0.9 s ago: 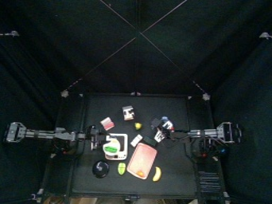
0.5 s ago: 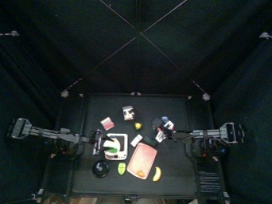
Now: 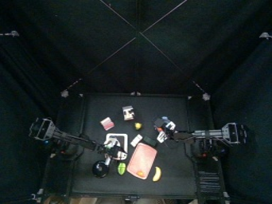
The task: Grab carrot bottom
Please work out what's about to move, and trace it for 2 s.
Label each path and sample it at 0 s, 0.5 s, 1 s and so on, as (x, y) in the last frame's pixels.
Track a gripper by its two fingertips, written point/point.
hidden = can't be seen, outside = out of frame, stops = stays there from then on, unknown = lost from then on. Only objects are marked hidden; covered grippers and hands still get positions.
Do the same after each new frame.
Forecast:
left gripper: (122, 161)/(127, 153) (131, 172)/(136, 162) (137, 176)/(141, 165) (138, 180)/(143, 170) (139, 180)/(143, 171)

